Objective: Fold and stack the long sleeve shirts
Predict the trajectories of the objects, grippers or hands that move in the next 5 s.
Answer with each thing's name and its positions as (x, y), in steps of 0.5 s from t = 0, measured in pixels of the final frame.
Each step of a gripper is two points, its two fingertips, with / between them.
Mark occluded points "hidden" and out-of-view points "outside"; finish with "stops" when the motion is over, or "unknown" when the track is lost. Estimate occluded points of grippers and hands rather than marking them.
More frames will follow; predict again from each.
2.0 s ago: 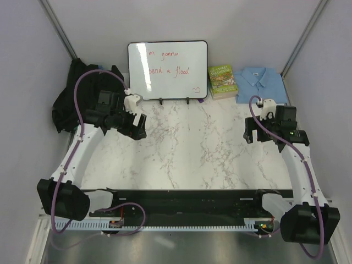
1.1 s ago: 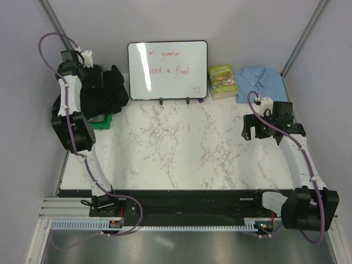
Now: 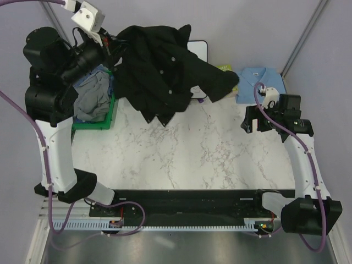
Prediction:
black long sleeve shirt: (169, 73) (181, 149) (181, 150) (181, 150) (181, 150) (179, 148) (168, 139) (158, 134) (174, 146) stops
robot's left gripper: (132, 40)/(132, 40) (144, 120)/(154, 124) (171, 132)/(175, 147) (153, 116)/(163, 126) (120, 144)/(133, 146) (122, 148)/(129, 147) (126, 137)/(126, 137) (182, 123)/(182, 123) (156, 108)/(164, 114) (135, 128)/(144, 131) (148, 129)/(152, 130)
robot's right gripper: (242, 125)/(259, 122) (237, 123)/(252, 120) (229, 132)/(241, 132) (210, 132)/(221, 126) (171, 129)/(177, 117) (174, 132)/(180, 120) (181, 129)/(188, 117) (215, 105)/(226, 99) (225, 123)/(235, 117) (202, 138)/(209, 132) (210, 145)/(210, 145)

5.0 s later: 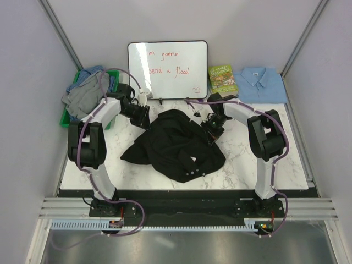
black long sleeve shirt: (174, 146) (175, 119) (193, 145) (195, 151) (196, 150) (199, 144) (202, 139) (200, 138) (199, 138) (199, 139) (199, 143)
robot's left gripper: (150, 129)/(152, 129) (150, 108)/(150, 108) (151, 158)/(154, 169) (163, 127)/(168, 137) (169, 130)/(168, 141) (161, 153)/(161, 153) (160, 169)/(156, 180) (182, 134)/(179, 146) (182, 143)/(180, 147) (178, 145)/(178, 145) (166, 193)/(159, 201)
robot's right gripper: (210, 145)/(210, 145) (216, 117)/(216, 117) (232, 113)/(232, 113) (232, 112)/(232, 112) (231, 110)/(231, 110) (232, 99)/(232, 99) (233, 92)/(233, 92) (231, 100)/(231, 100) (232, 99)/(232, 99) (233, 99)/(233, 99) (232, 94)/(232, 94)

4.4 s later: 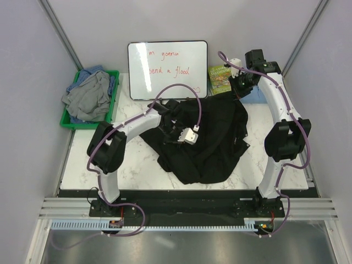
black long sleeve shirt: (199, 138) (199, 142) (199, 147) (200, 151) (187, 151) (188, 150) (188, 150) (187, 149) (183, 149) stops
robot's left gripper: (180, 148)/(180, 148) (164, 198)/(157, 204) (193, 124)/(194, 137) (196, 113)/(198, 116) (116, 108)/(122, 111) (130, 109)/(137, 113) (142, 108)/(148, 114) (139, 108)/(139, 108) (130, 99)/(130, 99) (133, 105)/(133, 105) (133, 106)/(133, 106)
robot's right gripper: (232, 99)/(232, 99) (233, 94)/(233, 94) (232, 97)/(232, 97) (230, 99)/(230, 99) (234, 113)/(234, 113) (231, 108)/(231, 108) (231, 104)/(231, 104) (230, 103)/(230, 103) (233, 102)/(233, 102) (235, 114)/(242, 114) (226, 113)/(230, 114)

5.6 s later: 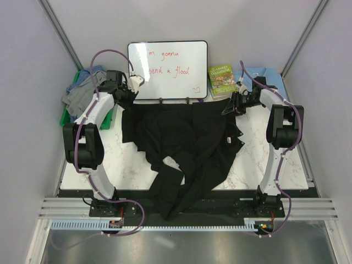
black long sleeve shirt: (184, 150) (184, 150) (184, 149) (183, 141) (182, 136) (185, 148) (185, 148) (185, 148) (186, 140) (187, 133) (194, 134)
robot's left gripper: (132, 106)/(132, 106) (132, 107)/(132, 107) (131, 107)/(131, 107) (133, 104)/(133, 104) (125, 87)/(125, 87) (130, 112)/(130, 112) (131, 111)/(131, 111) (130, 111)/(130, 111) (129, 105)/(129, 105) (124, 82)/(124, 82) (108, 73)/(108, 73)
robot's right gripper: (222, 114)/(225, 116) (218, 116)/(219, 117) (216, 118)/(219, 119) (222, 107)/(222, 107) (235, 96)/(235, 96) (226, 123)/(229, 124) (226, 123)/(231, 124) (223, 124)/(227, 126) (227, 111)/(227, 111) (246, 83)/(246, 83) (297, 49)/(297, 49)

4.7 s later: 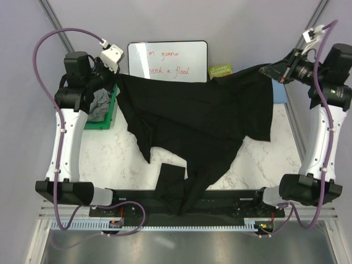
black long sleeve shirt: (194, 127) (194, 137) (195, 148) (194, 157) (188, 156) (185, 157) (184, 154) (184, 151) (184, 149) (185, 151) (187, 158)
robot's left gripper: (121, 75)/(121, 75) (95, 82)/(95, 82) (69, 94)/(69, 94) (134, 118)/(134, 118) (139, 103)/(139, 103) (129, 99)/(135, 103) (136, 130)/(140, 134) (133, 142)/(134, 143) (134, 133)/(137, 135) (135, 150)/(136, 151) (136, 141)/(139, 145)
robot's right gripper: (261, 69)/(261, 69) (339, 63)/(339, 63) outside (250, 82)/(250, 82) (225, 82)/(225, 82) (240, 85)/(252, 85) (230, 146)/(232, 144) (240, 150)/(241, 148) (239, 136)/(242, 132) (235, 155)/(237, 151) (232, 130)/(237, 124)

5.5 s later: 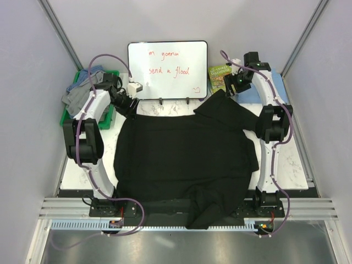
robot's left gripper: (131, 114)/(137, 118) (130, 111)/(136, 115) (132, 111)/(137, 115) (134, 110)/(137, 115) (134, 108)/(138, 114) (134, 108)/(138, 115) (135, 109)/(138, 115) (135, 111)/(138, 117) (135, 112)/(138, 118) (135, 111)/(138, 116) (137, 110)/(137, 110)
robot's right gripper: (226, 97)/(237, 92) (246, 126)/(257, 121) (250, 127)/(250, 127) (243, 104)/(243, 104) (245, 121)/(257, 114) (248, 125)/(250, 124) (248, 118)/(248, 118) (242, 123)/(254, 116) (249, 120)/(251, 119) (246, 107)/(246, 107) (237, 79)/(237, 79)

